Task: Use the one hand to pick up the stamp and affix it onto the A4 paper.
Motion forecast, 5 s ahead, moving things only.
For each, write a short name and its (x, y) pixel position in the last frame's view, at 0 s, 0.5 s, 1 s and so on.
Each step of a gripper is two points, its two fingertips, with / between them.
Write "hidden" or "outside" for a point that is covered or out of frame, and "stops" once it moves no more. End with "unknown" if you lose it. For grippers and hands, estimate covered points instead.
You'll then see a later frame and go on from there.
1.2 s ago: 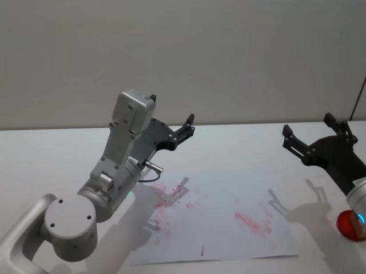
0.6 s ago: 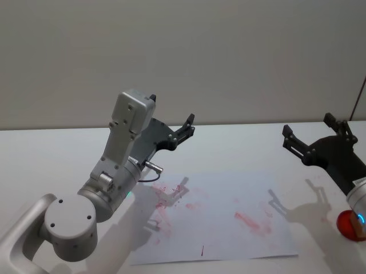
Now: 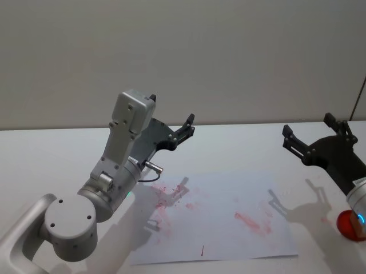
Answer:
wooden block stamp: (360, 225) (360, 225) (360, 225) (360, 225) (360, 225) (360, 223) (361, 222) (358, 216) (352, 208) (347, 200) (301, 184)
robot's right gripper: (285, 131)/(324, 119) (285, 131)/(324, 119) (300, 145)/(340, 134) (336, 180)/outside (342, 205)/outside (349, 224)/outside (351, 230)/outside (359, 230)/outside (363, 229)/outside (343, 209)/(352, 206) (298, 194)/(306, 190)

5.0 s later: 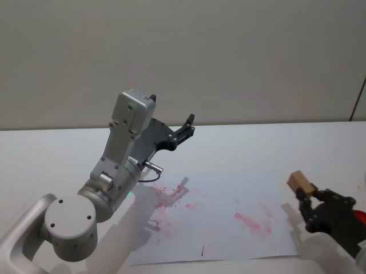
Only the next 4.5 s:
wooden block stamp: (301, 184) (269, 194) (260, 197) (259, 178) (299, 170) (342, 170) (353, 188) (364, 206) (365, 216) (364, 217)
white A4 paper with red marks: (209, 217) (209, 217) (207, 215) (204, 213) stops
robot's right gripper: (298, 194)/(306, 190) (268, 202)/(275, 198) (258, 207)/(265, 204) (254, 190)/(262, 187) (291, 156)/(300, 154) (345, 183)/(354, 181) outside outside (360, 222)/outside (351, 226)/outside

